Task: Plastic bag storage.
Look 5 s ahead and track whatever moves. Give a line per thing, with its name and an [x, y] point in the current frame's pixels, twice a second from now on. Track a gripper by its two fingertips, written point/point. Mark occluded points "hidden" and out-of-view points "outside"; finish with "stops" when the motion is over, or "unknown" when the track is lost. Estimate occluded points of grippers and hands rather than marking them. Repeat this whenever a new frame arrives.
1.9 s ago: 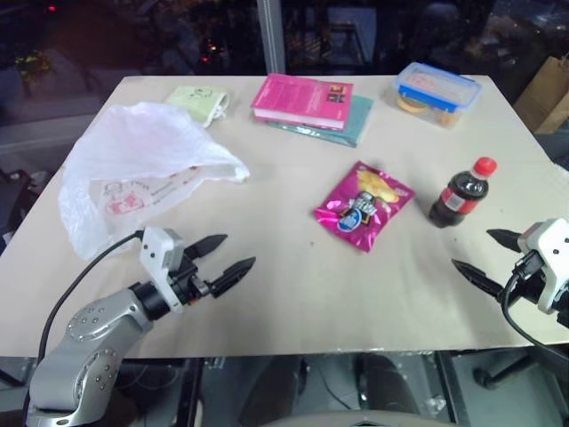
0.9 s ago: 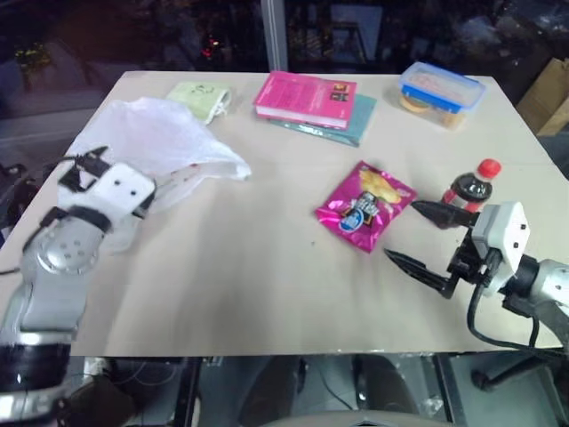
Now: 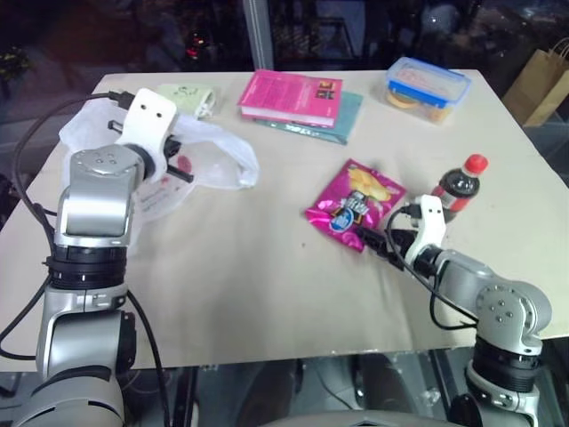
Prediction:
white plastic bag: [149, 163] [160, 161] [184, 168] [206, 175] [211, 178] [214, 181] [221, 186] [233, 187] [251, 183] [262, 180] [270, 178]
magenta chip packet: [355, 205] [339, 194] [331, 195] [281, 216] [258, 230] [254, 224] [260, 206] [264, 185] [265, 171] [270, 170] [277, 172]
cola bottle with red cap: [453, 191] [444, 189] [442, 188] [444, 188] [445, 189] [444, 188] [444, 188] [442, 186] [441, 185] [446, 185] [449, 185]
left gripper: [158, 130]/[175, 136] [184, 142]/[191, 147] [205, 130]/[210, 133] [240, 118]/[243, 122] [262, 141]/[266, 143] [268, 153]/[272, 155] [273, 162]/[276, 165] [286, 167]/[288, 170] [293, 144]/[296, 147] [290, 117]/[294, 120] [296, 114]/[299, 117]
right gripper: [354, 229]/[378, 227] [331, 206]/[340, 206] [343, 211]/[348, 210] [307, 225]/[310, 223] [283, 231]/[286, 227] [279, 221]/[281, 218] [283, 203]/[285, 200] [283, 184]/[285, 181] [270, 183]/[284, 165] [319, 183]/[351, 153] [413, 154]/[454, 150]

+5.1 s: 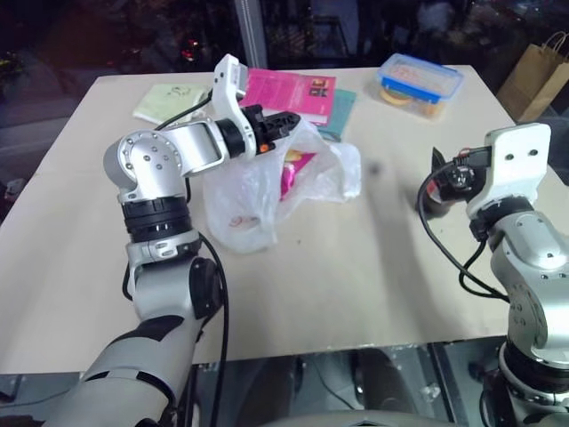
white plastic bag: [271, 178] [271, 178] [268, 180] [263, 182] [258, 185] [257, 184] [258, 167] [260, 176] [276, 176] [270, 185] [269, 181]
magenta chip packet: [278, 172] [278, 172] [277, 171] [275, 169] [273, 167] [270, 164] [264, 154] [267, 160] [270, 160] [264, 162] [263, 158]
cola bottle with red cap: [449, 185] [450, 182] [426, 184] [387, 191] [349, 198] [360, 196] [330, 206] [292, 182] [300, 176] [320, 189] [305, 159]
left gripper: [298, 115]/[300, 117] [299, 113]/[302, 116] [292, 128]/[300, 139] [278, 156]/[294, 180] [265, 184]/[289, 222] [267, 176]/[283, 192] [270, 135]/[275, 139] [281, 149]/[284, 151] [300, 177]/[303, 180] [284, 161]/[287, 164] [283, 149]/[286, 152]
right gripper: [434, 147]/[476, 149] [435, 173]/[465, 172] [412, 184]/[435, 180] [372, 195]/[393, 187] [332, 206]/[350, 194] [341, 201]/[362, 191] [311, 213]/[329, 200] [276, 188]/[291, 176] [290, 174]/[303, 166] [307, 187]/[323, 180] [291, 149]/[305, 149]

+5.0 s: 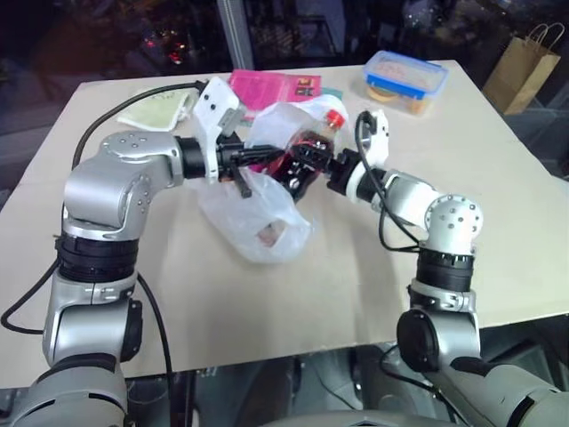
white plastic bag: [269, 181] [257, 186] [263, 183] [269, 180] [278, 175] [277, 180] [276, 187] [278, 188] [279, 189] [279, 193] [283, 188]
magenta chip packet: [263, 158] [256, 164] [260, 160] [264, 156] [266, 154] [266, 162] [269, 168] [269, 170] [269, 172] hidden hidden
cola bottle with red cap: [305, 159] [333, 141] [323, 152] [313, 163] [299, 167] [285, 174] [295, 181] [294, 181] [293, 181] [296, 185] [302, 187]
left gripper: [283, 149]/[286, 152] [272, 160]/[276, 163] [276, 152]/[279, 155] [280, 144]/[283, 147] [290, 136]/[294, 139] [296, 139]/[300, 142] [290, 149]/[293, 152] [293, 149]/[297, 152] [297, 149]/[300, 151] [287, 253]/[292, 286] [305, 248]/[325, 282]
right gripper: [291, 149]/[305, 149] [325, 122]/[333, 132] [313, 138]/[323, 144] [301, 153]/[313, 156] [286, 161]/[300, 159] [278, 168]/[294, 160] [294, 177]/[319, 164] [317, 163]/[333, 155] [340, 149]/[348, 146] [349, 147]/[354, 145] [354, 150]/[358, 147]

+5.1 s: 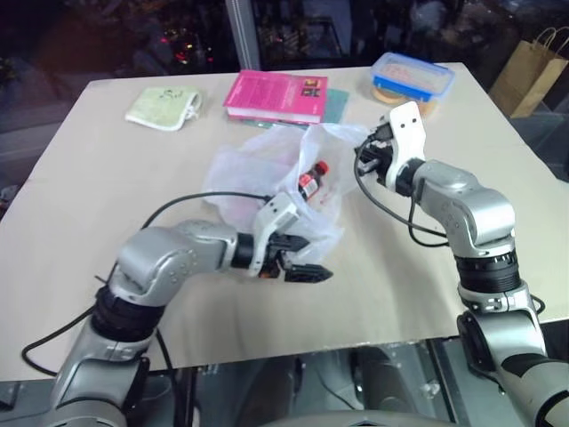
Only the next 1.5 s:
white plastic bag: [284, 187] [300, 166] [318, 140] [336, 114]
left gripper: [310, 242]/[333, 274] [305, 219]/[320, 240] [289, 189]/[298, 200] [273, 158]/[276, 161]
right gripper: [355, 150]/[358, 148] [371, 160]/[384, 154] [391, 170]/[415, 159] [411, 181]/[447, 165]

